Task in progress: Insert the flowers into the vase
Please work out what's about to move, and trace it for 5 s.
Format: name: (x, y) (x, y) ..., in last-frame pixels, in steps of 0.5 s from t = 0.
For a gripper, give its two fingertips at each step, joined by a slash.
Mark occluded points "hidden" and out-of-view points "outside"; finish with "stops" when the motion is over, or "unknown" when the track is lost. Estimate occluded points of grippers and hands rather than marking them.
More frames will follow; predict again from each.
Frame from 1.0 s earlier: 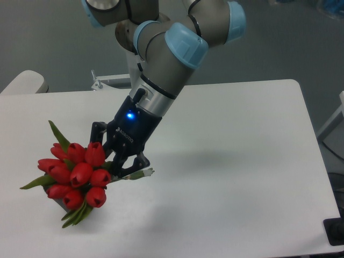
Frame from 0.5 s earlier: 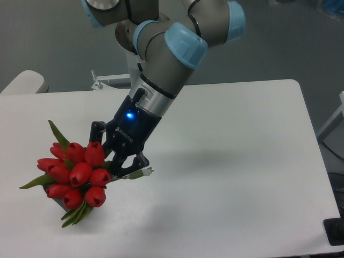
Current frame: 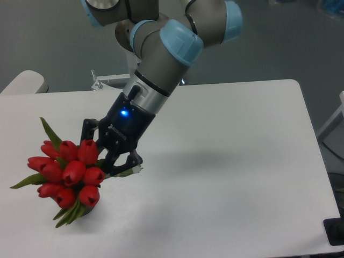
red tulip bouquet: (70, 174) (48, 170) (28, 153) (14, 141) (9, 136) (13, 139) (25, 149) (34, 158) (40, 166) (45, 172) (46, 177)
gripper: (93, 183)/(82, 174) (76, 182)/(65, 172) (41, 170)/(32, 156) (19, 163)/(13, 148) (11, 160)/(7, 146) (18, 161)/(14, 147) (30, 168)/(26, 155) (41, 176)/(37, 163) (49, 183)/(44, 168) (57, 189)/(47, 159) (60, 191)/(49, 157)

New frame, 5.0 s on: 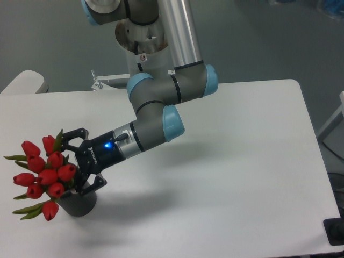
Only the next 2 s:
gripper: (60, 191)/(49, 157) (74, 193)/(61, 160) (103, 187)/(86, 156) (158, 184)/(133, 159) (207, 183)/(176, 165)

